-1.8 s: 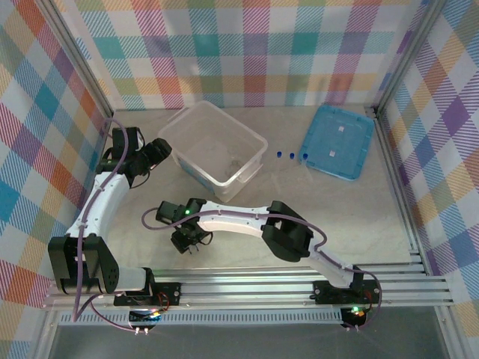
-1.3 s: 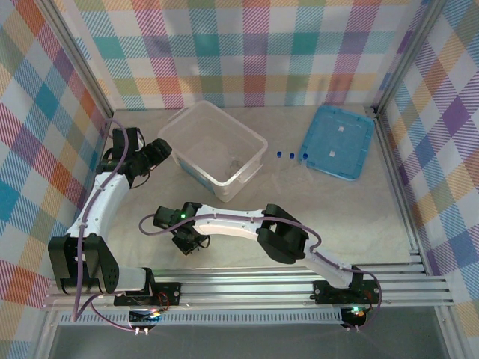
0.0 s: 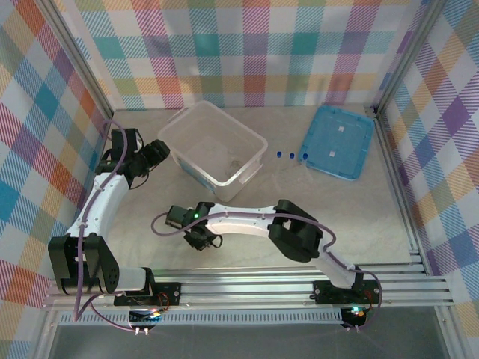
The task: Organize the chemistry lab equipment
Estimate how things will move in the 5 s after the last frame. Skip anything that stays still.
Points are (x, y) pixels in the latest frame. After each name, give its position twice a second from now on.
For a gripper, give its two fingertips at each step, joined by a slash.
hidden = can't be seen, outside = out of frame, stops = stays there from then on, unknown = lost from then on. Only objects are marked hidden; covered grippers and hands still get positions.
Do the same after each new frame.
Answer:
robot's left gripper: (151, 162)/(164, 150) (149, 162)/(162, 150) (149, 162)/(161, 150) (150, 161)/(162, 149) (152, 162)/(165, 150) (154, 163)/(166, 150) (155, 163)/(168, 151) (164, 155)/(177, 144) (170, 157)/(184, 147) (173, 165)/(186, 154) (175, 171)/(188, 160)
robot's right gripper: (202, 240)/(206, 236) (202, 217)/(207, 213) (198, 170)/(204, 166) (208, 154)/(214, 151) (204, 161)/(209, 158) (203, 169)/(209, 166) (203, 170)/(212, 165) (217, 144)/(232, 137) (274, 150)/(295, 153) (309, 169)/(325, 184) (322, 169)/(332, 189)

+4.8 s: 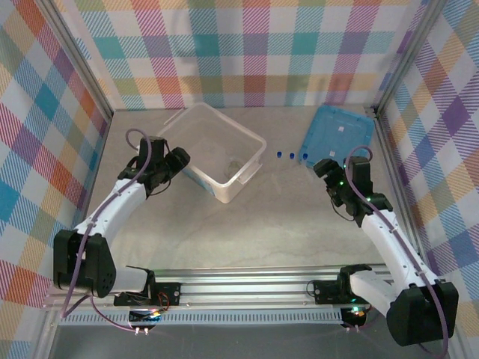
clear plastic bin: (212, 151) (212, 151) (212, 151) (217, 150) (228, 149) stops
small glass flask: (234, 168) (234, 168) (234, 168) (240, 167) (250, 166) stops
robot's left gripper: (173, 168)/(185, 157) (184, 176)/(197, 165) (203, 183)/(216, 173) (218, 185)/(231, 175) (237, 183)/(251, 174) (219, 169)/(233, 159) (188, 160)/(202, 150) (175, 163)/(189, 152) (172, 165)/(186, 154) (174, 144)/(188, 133) (167, 153)/(181, 143)
robot's right gripper: (319, 167)/(331, 187) (323, 170)/(331, 191) (324, 168)/(329, 190) (323, 164)/(327, 184) (326, 159)/(328, 179) (335, 151)/(337, 172) (336, 152)/(337, 173) (335, 152)/(337, 173) (342, 150)/(345, 172) (308, 156)/(320, 174) (276, 161)/(291, 175)

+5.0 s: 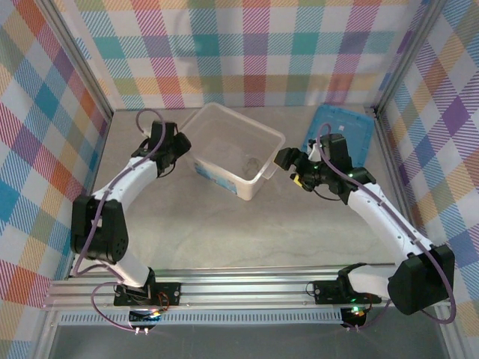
clear plastic bin: (231, 150) (220, 156) (215, 160) stops
blue plastic lid: (338, 141) (338, 141) (338, 141) (338, 141) (338, 141) (338, 140) (340, 139) (341, 137) stops
small glass flask: (251, 167) (245, 168) (240, 169) stops
robot's left gripper: (167, 152)/(182, 142) (157, 172)/(171, 161) (154, 183)/(167, 171) (149, 194)/(163, 181) (147, 185)/(162, 174) (148, 177)/(164, 167) (148, 172)/(165, 163) (148, 172)/(165, 163) (151, 173)/(168, 164) stops
robot's right gripper: (276, 161)/(291, 175) (279, 157)/(294, 172) (311, 158)/(321, 178) (321, 155)/(328, 177) (320, 157)/(324, 178) (322, 152)/(325, 174) (331, 148)/(331, 168) (339, 148)/(336, 166) (343, 141)/(342, 158) (337, 140)/(339, 156) (336, 144)/(335, 162)

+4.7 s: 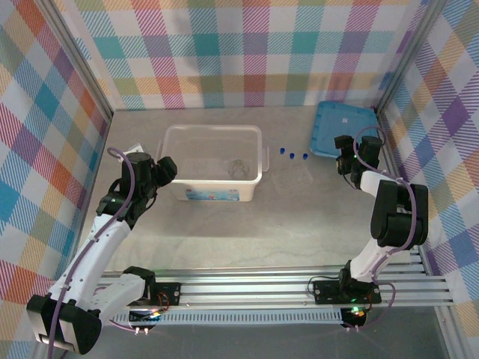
blue plastic lid: (345, 132) (342, 137) (342, 137) (342, 137) (342, 136) (344, 134) (351, 128) (350, 127) (350, 127) (354, 112) (362, 89)
robot's right gripper: (336, 141)/(337, 157) (336, 147)/(334, 167) (338, 141)/(335, 162) (335, 148)/(332, 169) (334, 147)/(331, 167) (334, 147)/(333, 165) (341, 131)/(339, 146) (342, 145)/(342, 148) (345, 138)/(343, 146) (346, 143)/(346, 146) (351, 131)/(350, 134)

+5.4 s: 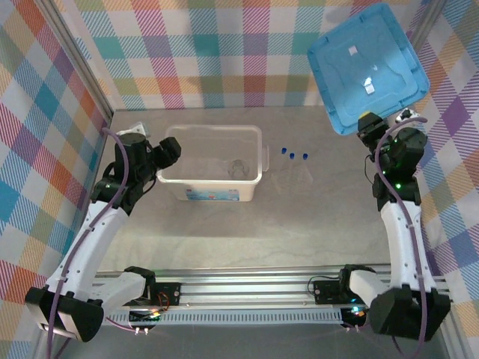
blue plastic lid: (367, 70) (319, 78) (271, 86) (222, 93) (219, 103) (215, 113) (212, 116) (209, 110) (197, 103) (190, 101) (191, 100)
robot's left gripper: (157, 151)/(174, 143) (161, 133)/(178, 124) (167, 130)/(177, 110) (172, 110)/(171, 94) (177, 108)/(175, 91) (178, 107)/(177, 102) (183, 114)/(182, 111) (177, 104)/(176, 102) (166, 103)/(165, 101) stops
robot's right gripper: (364, 114)/(365, 116) (326, 118)/(330, 118) (271, 127)/(274, 125) (259, 129)/(262, 127) (240, 141)/(242, 139) (239, 140)/(241, 138) (234, 147)/(246, 133) (262, 151)/(290, 138) (263, 151)/(277, 161) (244, 132)/(248, 147) (232, 118)/(232, 134)

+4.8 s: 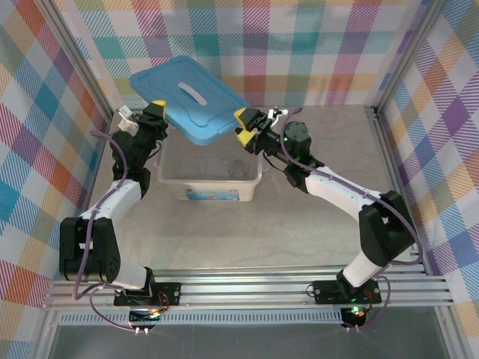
blue plastic lid: (191, 99) (192, 102) (193, 101) (195, 102) (198, 105) (214, 95) (225, 95) (218, 112) (214, 135) (212, 139) (210, 143)
robot's left gripper: (165, 103)/(164, 102) (167, 105)/(167, 103) (169, 105)/(168, 103) (169, 106)/(168, 104) (171, 119)/(170, 109) (170, 134)/(174, 122) (145, 144)/(156, 130) (139, 141)/(149, 127) (145, 138)/(154, 125) (151, 139)/(159, 127) (165, 141)/(174, 129)
robot's right gripper: (236, 114)/(236, 129) (227, 118)/(227, 132) (220, 118)/(219, 126) (219, 122)/(219, 126) (222, 115)/(222, 118) (243, 100)/(243, 102) (253, 95)/(254, 98) (254, 111)/(254, 113) (245, 131)/(245, 133) (241, 135)/(242, 137) (244, 136)/(244, 139)

